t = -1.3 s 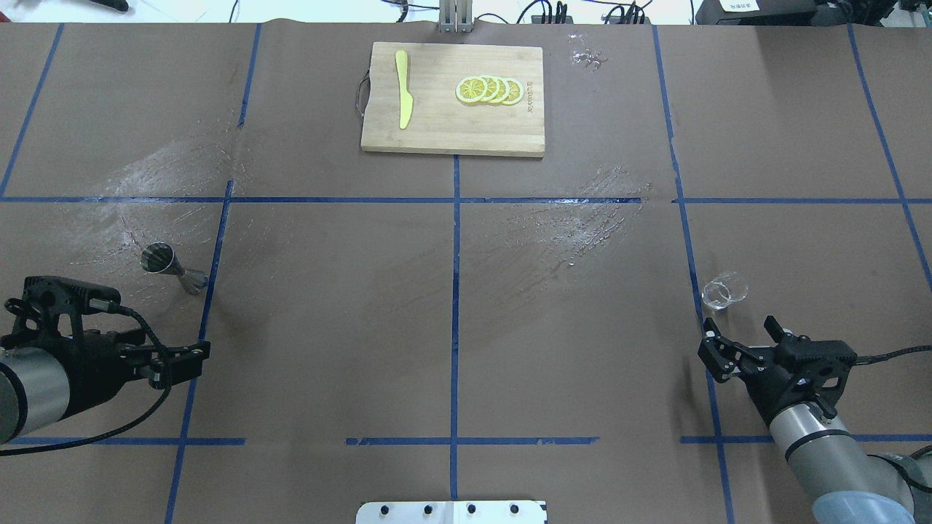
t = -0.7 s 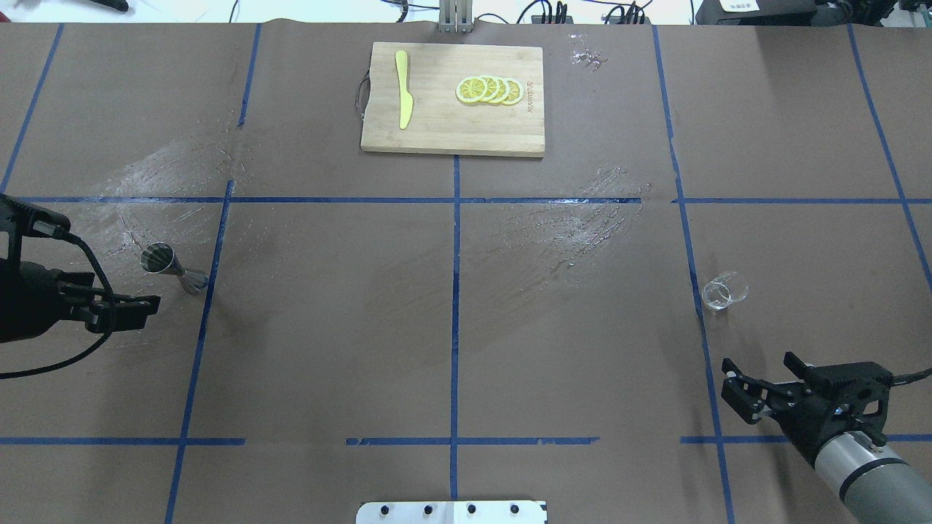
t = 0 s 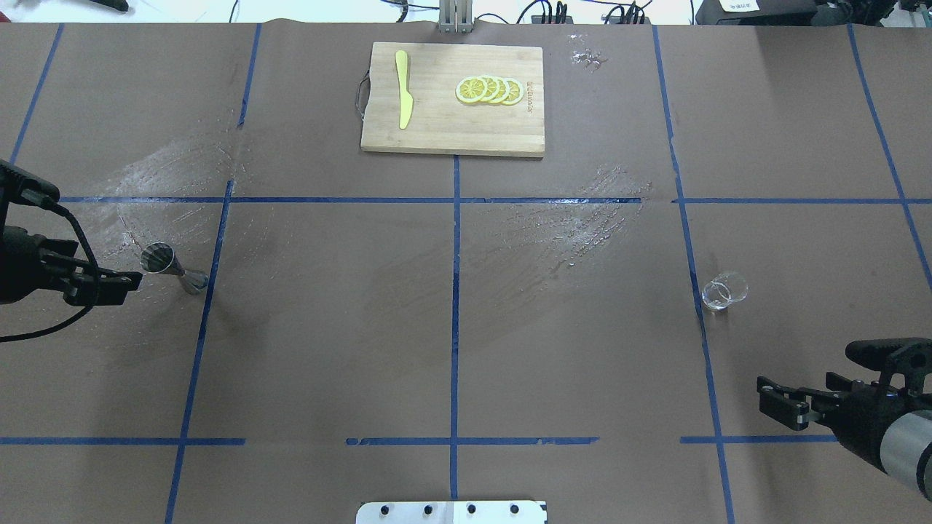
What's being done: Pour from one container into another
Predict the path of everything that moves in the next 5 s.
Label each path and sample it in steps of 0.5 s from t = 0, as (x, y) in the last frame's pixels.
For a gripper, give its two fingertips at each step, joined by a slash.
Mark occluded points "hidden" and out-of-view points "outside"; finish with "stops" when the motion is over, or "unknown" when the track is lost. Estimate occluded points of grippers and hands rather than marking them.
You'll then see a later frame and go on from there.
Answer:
robot's left gripper: (77, 250)/(136, 280) (59, 202)/(115, 237) outside/(48, 183) outside outside outside outside outside stops
robot's right gripper: (762, 380)/(826, 376) (805, 332)/(872, 326) (886, 273)/outside outside outside outside outside outside outside outside outside

